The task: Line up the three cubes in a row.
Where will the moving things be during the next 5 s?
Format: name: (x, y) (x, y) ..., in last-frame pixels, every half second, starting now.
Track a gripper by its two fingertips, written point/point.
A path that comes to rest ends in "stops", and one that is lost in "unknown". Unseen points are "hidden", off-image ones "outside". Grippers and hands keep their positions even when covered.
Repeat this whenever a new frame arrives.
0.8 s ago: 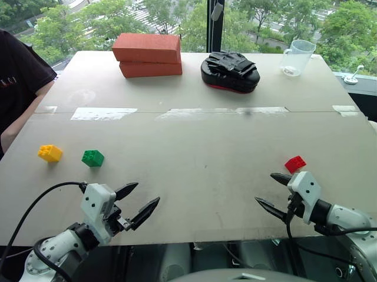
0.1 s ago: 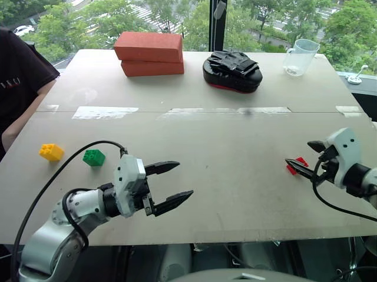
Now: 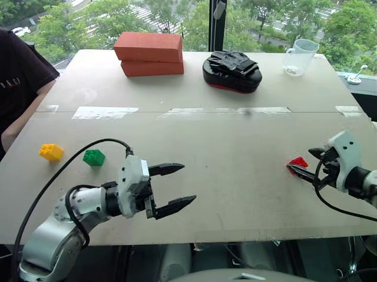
red cube: (296, 165) (295, 167) (277, 155) (253, 145) (242, 146) stops
green cube: (92, 159) (92, 159) (92, 159) (92, 159) (92, 159) (92, 159) (92, 159) (92, 159) (106, 147) (175, 138) (201, 143)
left gripper: (185, 166)/(196, 196) (187, 165)/(199, 195) (187, 165)/(200, 195) (184, 168)/(197, 197) (181, 170)/(195, 199) (177, 170)/(192, 199) (113, 165)/(137, 178) (73, 156)/(101, 156) (100, 142)/(120, 145) (176, 132)/(185, 144) (205, 136)/(209, 149)
right gripper: (307, 150)/(286, 165) (302, 156)/(286, 166) (278, 146)/(268, 158) (249, 137)/(247, 151) (236, 139)/(237, 152) (232, 137)/(234, 158) (229, 140)/(229, 171) (231, 144)/(227, 181) (239, 142)/(232, 178) (259, 146)/(249, 179) (272, 150)/(258, 179)

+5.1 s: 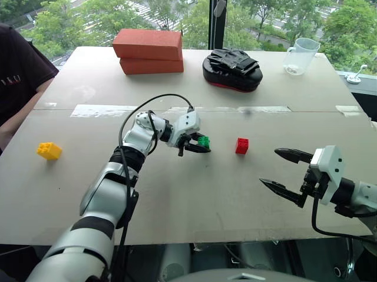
yellow cube: (50, 152) (50, 152) (50, 152) (50, 152) (50, 152) (50, 152) (54, 150) (140, 138) (170, 141) (172, 144) (174, 145)
left gripper: (207, 137)/(211, 150) (209, 137)/(213, 150) (213, 136)/(215, 152) (198, 115)/(201, 137) (52, 137)/(80, 138) (30, 142)/(60, 140) (44, 143)/(66, 144) (143, 131)/(150, 140) (176, 135)/(177, 147) (178, 137)/(180, 150) (179, 133)/(180, 147)
right gripper: (274, 150)/(259, 179) (274, 151)/(258, 178) (274, 153)/(258, 180) (272, 153)/(256, 180) (246, 147)/(236, 178) (236, 145)/(229, 178) (238, 147)/(232, 182) (249, 147)/(239, 180) (260, 150)/(247, 181) (262, 152)/(249, 182) (264, 151)/(251, 181)

